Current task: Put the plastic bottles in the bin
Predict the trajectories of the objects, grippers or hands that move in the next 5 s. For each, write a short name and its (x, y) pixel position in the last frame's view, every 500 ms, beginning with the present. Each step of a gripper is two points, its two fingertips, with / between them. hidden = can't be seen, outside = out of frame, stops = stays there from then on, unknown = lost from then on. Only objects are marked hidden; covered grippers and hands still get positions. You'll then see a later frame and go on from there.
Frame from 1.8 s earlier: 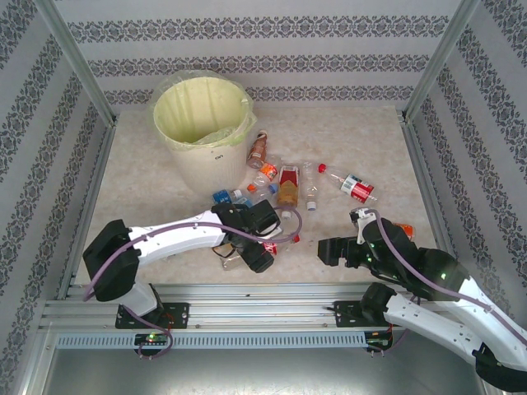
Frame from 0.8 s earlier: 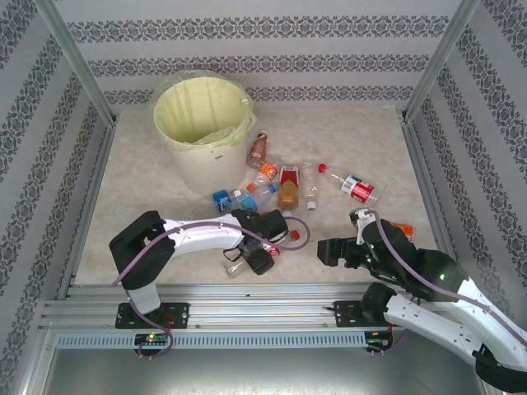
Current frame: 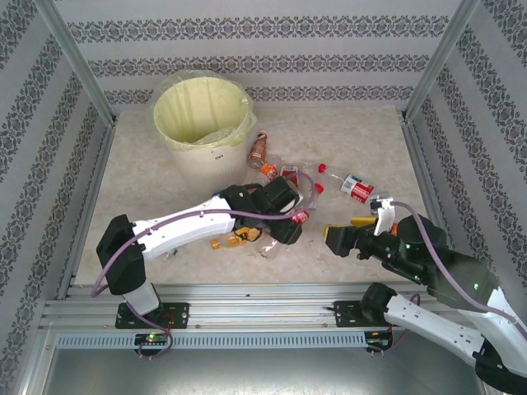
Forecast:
clear cola bottle with red label: (291, 222) (278, 155) (250, 124) (220, 98) (206, 97) (213, 122) (215, 132) stops
robot's left gripper: (281, 225)/(294, 234) (278, 165)/(293, 167) (232, 101)/(244, 96) (202, 81)/(216, 76) (201, 113)/(217, 109) (197, 117)/(217, 113) (194, 108)/(217, 104) (205, 119)/(233, 123) (261, 189)/(286, 204) (283, 213)/(306, 231) (287, 215)/(310, 233)
robot's right gripper: (325, 227)/(350, 221) (305, 208)/(329, 197) (311, 206)/(337, 197) (315, 204)/(343, 197) (318, 209)/(347, 203) (310, 210)/(340, 205) (313, 208)/(344, 207) (335, 208)/(364, 222) (361, 214)/(383, 237) (372, 214)/(389, 240) (376, 218)/(390, 244)

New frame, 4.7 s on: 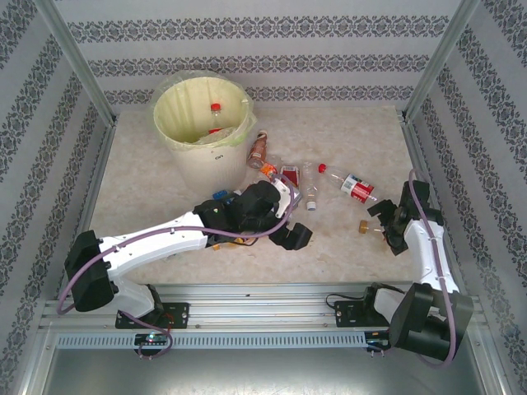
clear bottle with orange label and gold cap: (390, 230) (390, 230) (390, 230) (393, 222) (370, 208) (325, 213) (312, 214) (302, 212) (294, 211) (293, 209) (284, 188)
robot's left gripper: (285, 216)/(309, 234) (287, 216)/(310, 233) (287, 216)/(311, 233) (290, 216)/(314, 231) (286, 206)/(310, 212) (278, 190)/(301, 191) (286, 191)/(306, 192) (283, 191)/(300, 190) (289, 192)/(301, 190) (294, 192)/(300, 191) (285, 177)/(291, 176)
robot's right gripper: (375, 215)/(390, 242) (377, 217)/(389, 243) (377, 222)/(388, 243) (382, 217)/(391, 232) (354, 208)/(368, 218) (312, 219)/(329, 218) (299, 221)/(315, 218) (290, 221)/(304, 218) (281, 220)/(293, 217) (281, 220)/(292, 217) (281, 217)/(298, 212)

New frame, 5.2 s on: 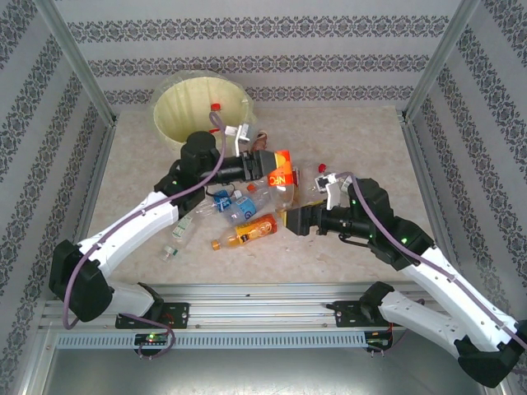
clear bottle with orange label and gold cap: (281, 181) (245, 130) (219, 99) (211, 108) (213, 125) (216, 132) hidden hidden hidden hidden hidden
robot's left gripper: (277, 163)/(283, 161) (232, 95)/(239, 91) (201, 80)/(210, 73) (199, 95)/(211, 90) (209, 114)/(222, 112) (214, 125)/(231, 124) (210, 116)/(232, 115) (193, 98)/(222, 99) (196, 151)/(221, 158) (228, 199)/(249, 212) (239, 216)/(261, 232)
robot's right gripper: (283, 215)/(301, 209) (288, 205)/(309, 200) (288, 205)/(310, 201) (293, 205)/(316, 202) (292, 205)/(316, 202) (299, 203)/(325, 202) (303, 207)/(328, 207) (304, 214)/(327, 216) (296, 221)/(319, 223) (296, 224)/(318, 225) (294, 227)/(315, 227)

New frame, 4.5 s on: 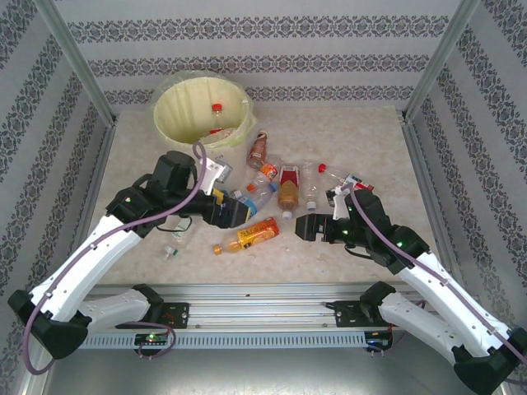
orange juice bottle: (248, 236) (248, 236) (248, 236) (248, 237) (249, 240) (254, 234) (263, 222) (270, 203) (268, 160) (236, 113) (205, 85)
robot's left gripper: (228, 199)/(249, 212) (239, 216)/(261, 232) (241, 226)/(257, 243) (241, 230)/(255, 246) (240, 234)/(255, 251) (243, 238)/(254, 250) (248, 231)/(260, 241) (263, 202)/(277, 211) (258, 156)/(274, 160) (231, 114)/(246, 111) (197, 89)/(209, 80)
robot's right gripper: (296, 224)/(318, 225) (294, 227)/(315, 227) (297, 228)/(318, 228) (298, 228)/(319, 229) (299, 230)/(321, 231) (300, 230)/(321, 231) (300, 229)/(321, 230) (300, 223)/(320, 226) (300, 214)/(323, 217) stops

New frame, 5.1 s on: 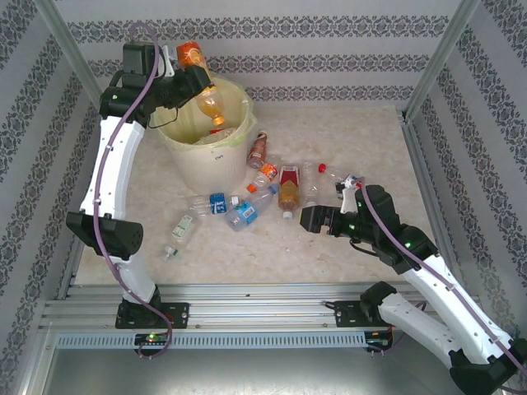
orange juice bottle: (202, 83) (201, 100) (201, 117) (198, 129) (194, 138) stops
robot's left gripper: (195, 89)/(207, 80) (190, 94)/(204, 88) (190, 119)/(207, 114) (188, 116)/(209, 111) (188, 103)/(212, 98) (202, 122)/(232, 125) (236, 171)/(262, 184) (253, 197)/(277, 207) (257, 198)/(281, 205) (262, 202)/(286, 208) (263, 206)/(287, 211)
robot's right gripper: (301, 214)/(324, 216) (303, 215)/(328, 217) (303, 215)/(328, 217) (304, 214)/(329, 217) (307, 214)/(330, 218) (308, 213)/(329, 216) (312, 208)/(329, 211) (309, 208)/(325, 211) (307, 205)/(321, 208) (306, 208)/(319, 211) (306, 207)/(316, 209)

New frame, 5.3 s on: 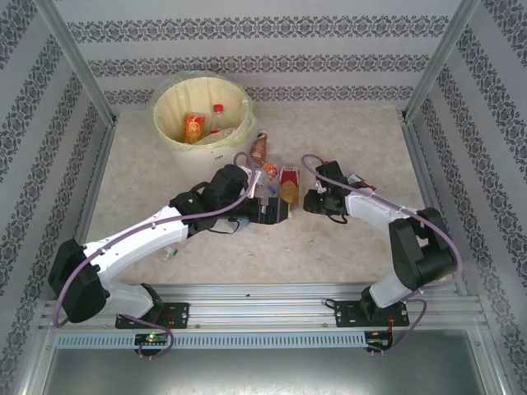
clear bottle with white cap: (310, 180) (310, 182) (306, 186) (300, 192) (296, 196) (296, 197) (295, 192) (276, 150) (236, 108) (216, 103) (215, 116)
robot's left gripper: (264, 208)/(287, 211) (273, 205)/(295, 202) (284, 193)/(304, 189) (285, 186)/(303, 180) (287, 182)/(302, 175) (290, 182)/(300, 177) (289, 178)/(298, 174) (276, 130)/(290, 131) (226, 91)/(244, 93) (193, 76)/(212, 77) (197, 98)/(216, 98)
robot's right gripper: (308, 205)/(317, 206) (311, 206)/(318, 206) (307, 217)/(314, 217) (300, 223)/(306, 224) (298, 225)/(304, 225) (298, 225)/(303, 226) (295, 219)/(310, 220) (298, 204)/(317, 203) (297, 199)/(317, 199) (298, 190)/(314, 188) (299, 184)/(314, 181)

